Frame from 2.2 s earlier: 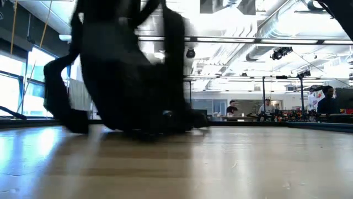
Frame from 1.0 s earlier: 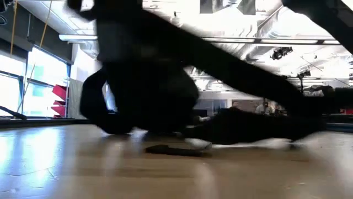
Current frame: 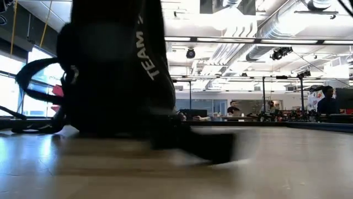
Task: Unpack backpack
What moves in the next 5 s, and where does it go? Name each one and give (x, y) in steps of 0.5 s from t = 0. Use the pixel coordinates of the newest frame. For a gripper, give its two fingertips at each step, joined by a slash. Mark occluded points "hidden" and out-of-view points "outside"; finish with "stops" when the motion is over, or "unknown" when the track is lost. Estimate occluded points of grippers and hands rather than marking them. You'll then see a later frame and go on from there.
black backpack: (116, 62) (174, 71) (222, 81) (228, 86) (238, 91) (243, 105) (243, 106) (245, 113) (251, 116) (270, 119) (274, 119)
robot's left gripper: outside outside outside (168, 0)/(168, 0) (204, 99)/(204, 99) (200, 100)/(200, 100) (184, 109)/(184, 109) (183, 97)/(183, 97) (151, 95)/(151, 95) (185, 116)/(185, 116) (183, 110)/(183, 110)

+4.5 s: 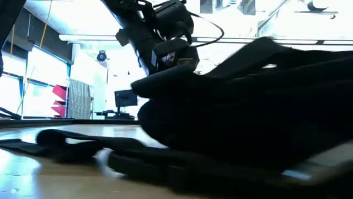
robot's left gripper: (185, 116)/(185, 116) (183, 110)/(183, 110) outside outside outside (93, 17)/(93, 17) (108, 43)/(108, 43) (108, 56)/(108, 56) (105, 66)/(105, 66) (102, 51)/(102, 51) (95, 44)/(95, 44)
robot's right gripper: outside outside outside outside (276, 9)/(276, 9) (266, 30)/(266, 30) (254, 48)/(254, 48) (253, 67)/(253, 67) (258, 84)/(258, 84) (269, 63)/(269, 63) (277, 46)/(277, 46)

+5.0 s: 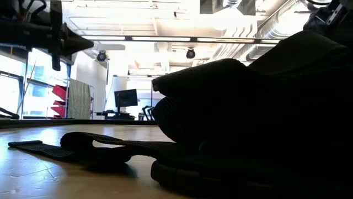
robot's left gripper: (95, 44)/(95, 44) (96, 56)/(96, 56) (96, 56)/(96, 56) (96, 57)/(96, 57) (96, 57)/(96, 57) (96, 54)/(96, 54) (96, 54)/(96, 54) (88, 46)/(88, 46) stops
robot's right gripper: (277, 46)/(277, 46) (275, 47)/(275, 47) (275, 48)/(275, 48) (272, 52)/(272, 52) (275, 49)/(275, 49) (282, 44)/(282, 44) stops

